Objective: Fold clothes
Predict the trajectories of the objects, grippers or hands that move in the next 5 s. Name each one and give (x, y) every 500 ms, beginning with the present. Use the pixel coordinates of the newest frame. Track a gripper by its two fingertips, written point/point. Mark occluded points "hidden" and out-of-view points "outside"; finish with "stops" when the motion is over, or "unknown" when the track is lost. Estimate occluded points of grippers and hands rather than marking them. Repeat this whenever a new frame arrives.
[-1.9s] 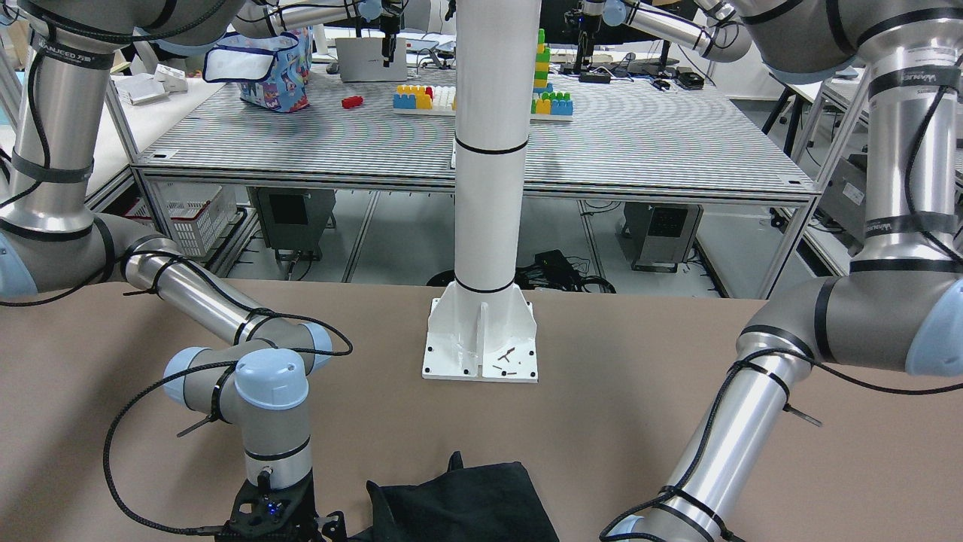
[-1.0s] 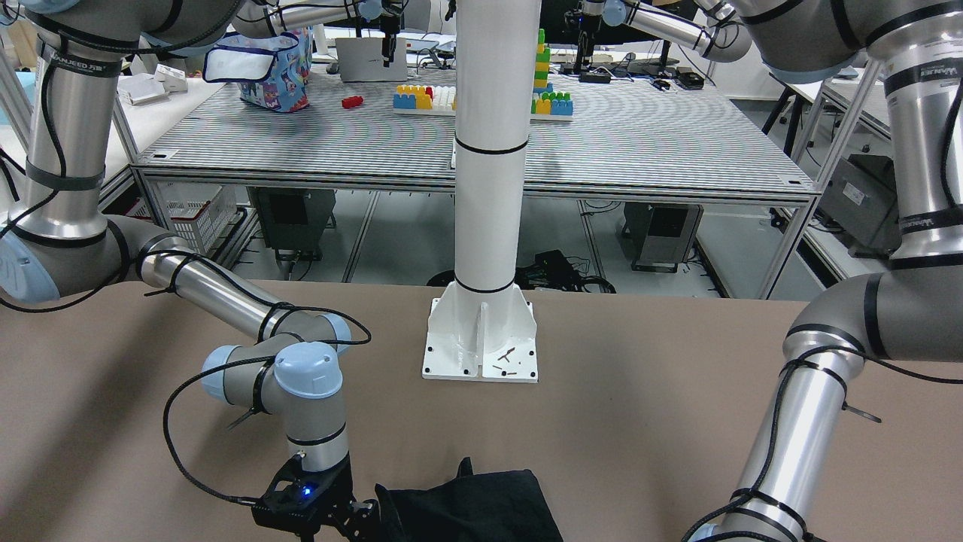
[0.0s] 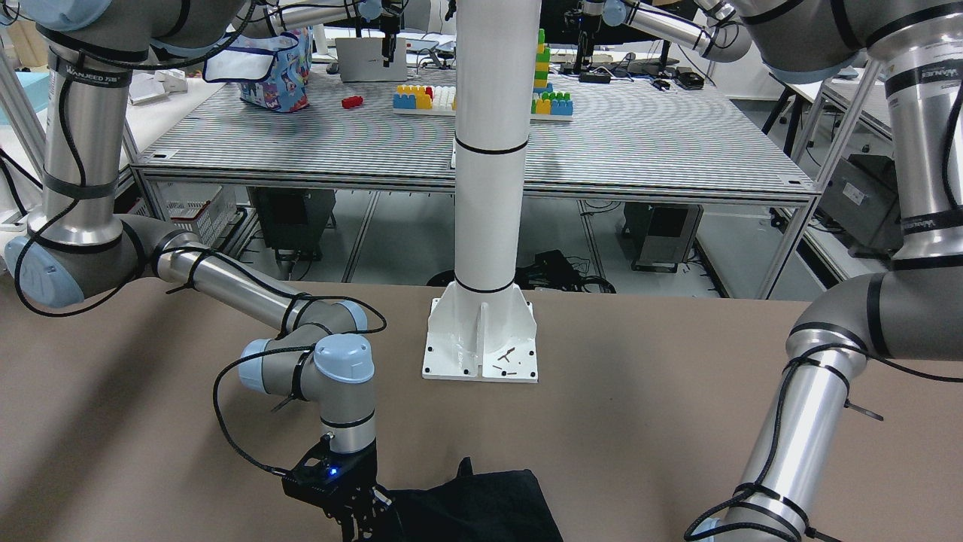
black garment: (463, 512) (466, 510) (471, 504) (476, 495) (476, 495) (476, 495) (476, 495) (476, 495) (476, 495) (458, 494) (448, 494)
left gripper: (349, 540)/(367, 539) (364, 521)/(376, 518) (382, 493)/(389, 490) (385, 472)/(403, 467) (360, 484)/(407, 474) (346, 502)/(414, 493) (361, 527)/(430, 531) outside outside outside outside

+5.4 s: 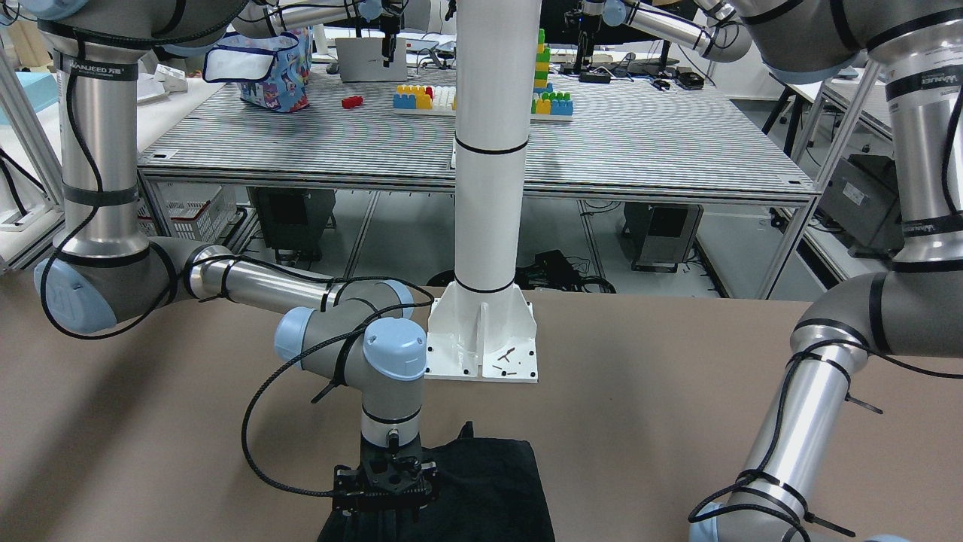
left gripper: (346, 528)/(420, 525) (354, 508)/(408, 509) (363, 488)/(396, 493) (359, 480)/(382, 483) (357, 470)/(381, 471) (357, 458)/(386, 457) (359, 457)/(387, 457) (364, 468)/(384, 469) (366, 472)/(381, 475) (364, 466)/(376, 469) (362, 460)/(372, 462)

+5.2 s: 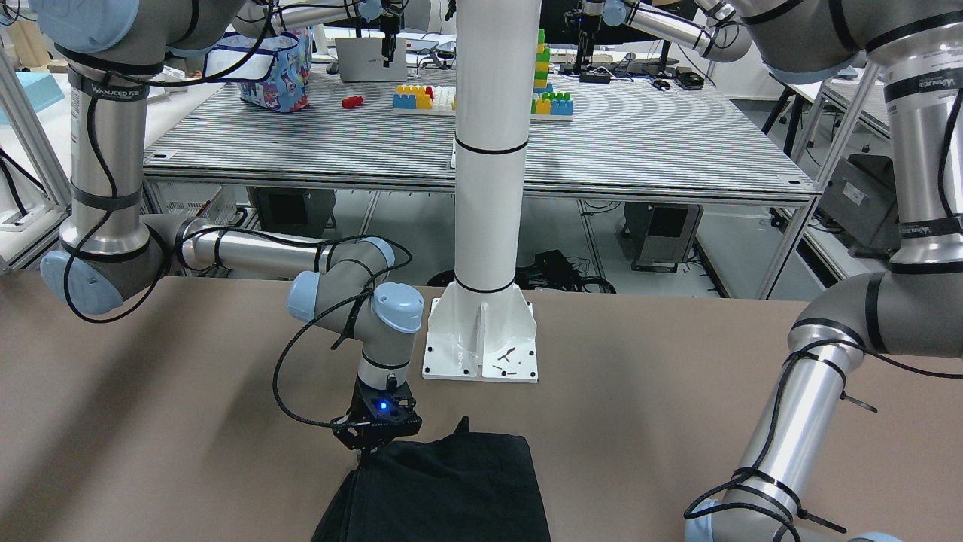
left gripper: (361, 458)/(370, 459) (364, 436)/(374, 436) (352, 450)/(387, 451) (342, 462)/(399, 464) (342, 462)/(398, 466) (343, 462)/(397, 468) (343, 462)/(397, 468) (339, 465)/(391, 472) stops
right gripper: outside outside outside outside outside (537, 438)/(579, 440) (510, 426)/(547, 432) (509, 428)/(537, 435) (509, 429)/(528, 437) (516, 431)/(526, 437) (518, 432)/(525, 436)

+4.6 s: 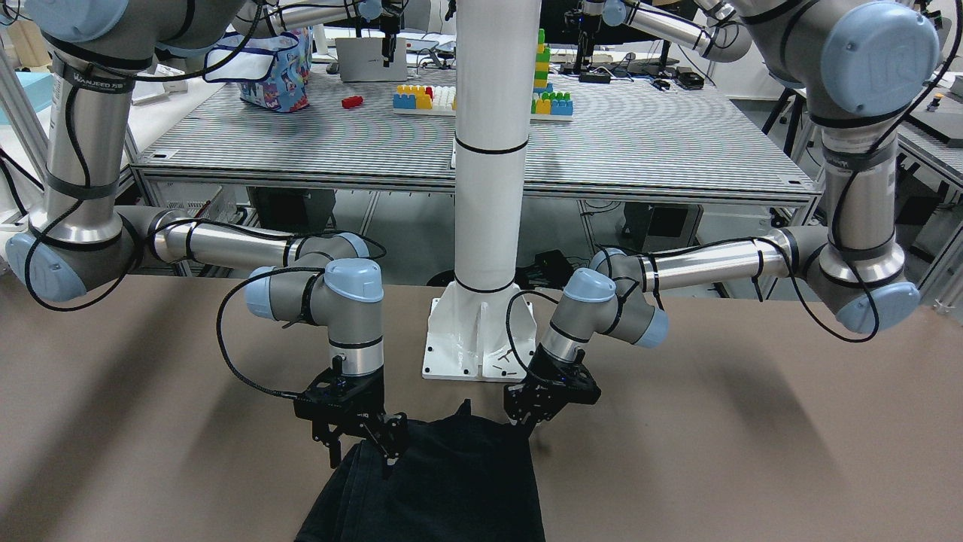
black garment: (432, 483) (432, 483) (432, 483) (432, 483) (432, 483) (432, 483) (435, 479) (445, 465) (451, 465) (451, 488) (451, 511)
left gripper: (336, 467)/(387, 476) (341, 458)/(386, 466) (347, 450)/(385, 455) (353, 442)/(384, 445) (358, 442)/(381, 444) (363, 442)/(377, 444) (370, 434)/(377, 435) (380, 403)/(387, 404) (383, 403)/(389, 403) (372, 454)/(378, 455) (361, 505)/(368, 507)
right gripper: (518, 432)/(525, 437) (519, 432)/(526, 436) (520, 431)/(526, 435) (521, 431)/(527, 434) (521, 431)/(527, 434) (521, 431)/(527, 434) (521, 419)/(527, 421) (521, 376)/(527, 378) (528, 372)/(534, 374) (547, 434)/(554, 435) (566, 495)/(573, 497)

